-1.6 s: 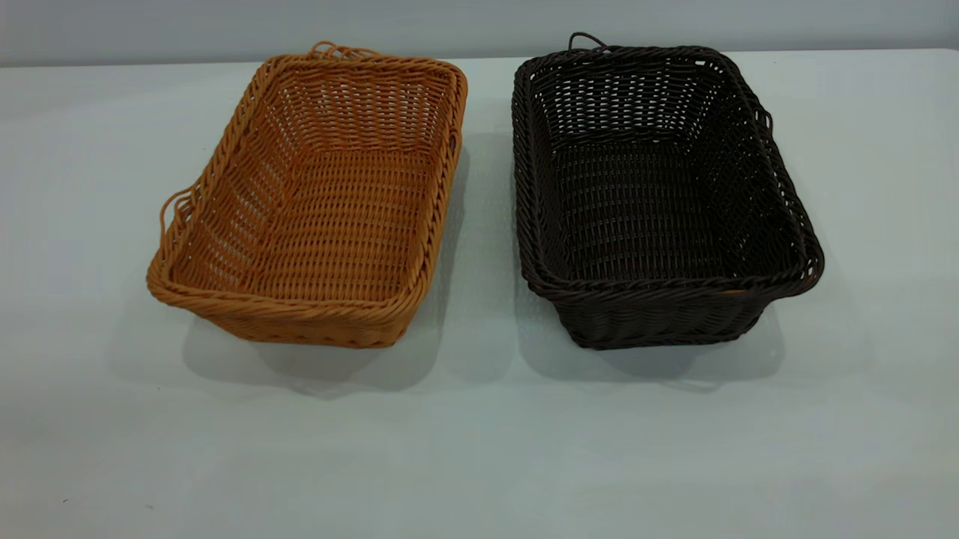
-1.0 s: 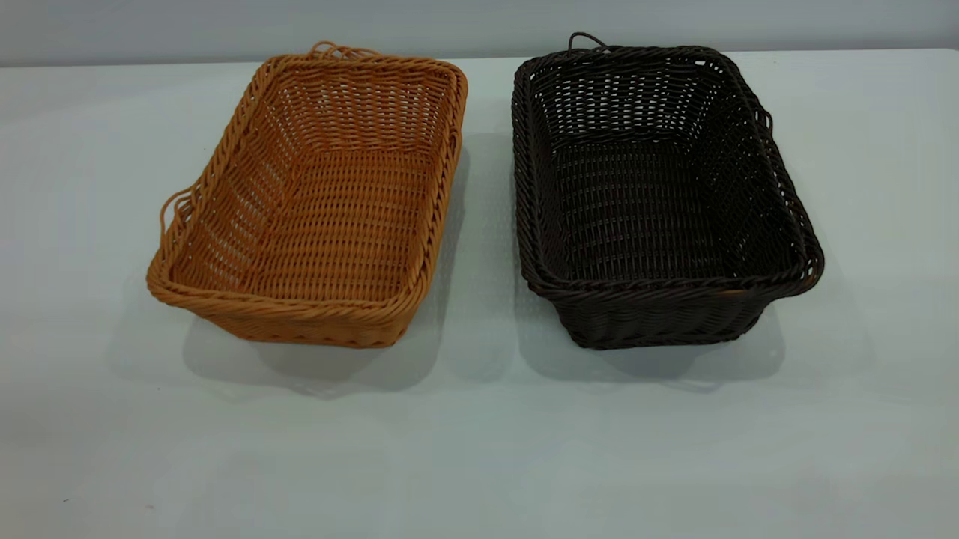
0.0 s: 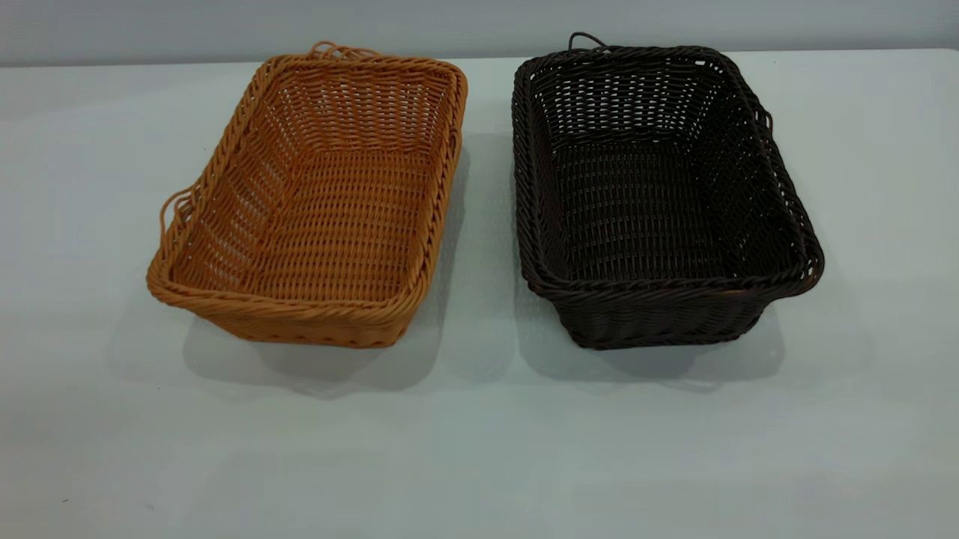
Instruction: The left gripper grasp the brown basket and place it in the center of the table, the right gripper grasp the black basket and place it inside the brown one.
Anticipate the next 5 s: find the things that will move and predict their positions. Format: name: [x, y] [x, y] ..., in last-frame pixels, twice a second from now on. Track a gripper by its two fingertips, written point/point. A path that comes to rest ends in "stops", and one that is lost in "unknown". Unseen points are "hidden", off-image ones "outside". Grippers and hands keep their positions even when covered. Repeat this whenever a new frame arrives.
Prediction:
brown wicker basket: [319, 202] [319, 202] [319, 202] [319, 202] [319, 202] [319, 202] [319, 202] [319, 202] [321, 207] [349, 217] [385, 234]
black wicker basket: [655, 198] [655, 198] [655, 198] [655, 198] [655, 198] [655, 198] [656, 198] [655, 196] [636, 176] [685, 72] [712, 28]
robot's left gripper: outside outside outside outside outside outside [129, 128]/[191, 126] [221, 202]/[268, 204] [238, 205]/[245, 205] [291, 168]/[295, 173] [409, 165]/[409, 173]
robot's right gripper: outside outside [919, 182]/outside [574, 273]/[649, 335] [572, 246]/[614, 318] [623, 275]/[654, 340] [629, 282]/[659, 345] [635, 297]/[660, 349] [653, 297]/[658, 308] [733, 137]/[739, 147] [820, 53]/[828, 62]

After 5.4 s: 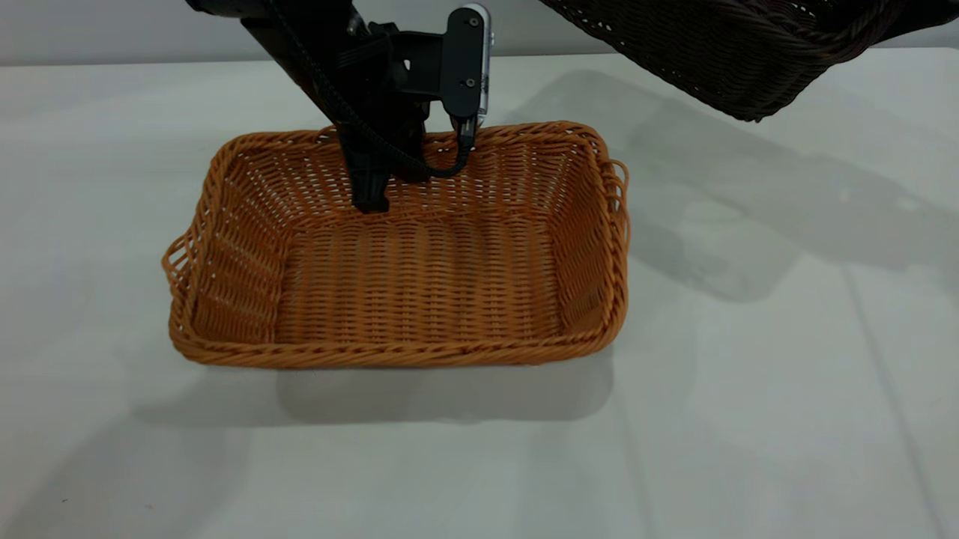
brown wicker basket: [402, 247] [412, 244] [412, 244] [412, 244] [427, 246] [445, 245] [456, 241] [468, 238] stops
black wicker basket: [719, 18] [719, 9] [577, 25] [398, 118] [425, 180] [448, 201] [459, 201] [470, 201] stops
robot's left gripper: [424, 167]/[423, 178] [442, 103]/[439, 153] outside outside outside outside outside outside outside outside outside
robot's right gripper: [820, 44]/[828, 53] [822, 24]/[830, 34] [717, 40]/[726, 48] [570, 176]/[581, 180] [600, 222]/[611, 225] [624, 197]/[640, 198] [666, 177]/[736, 168] outside outside stops

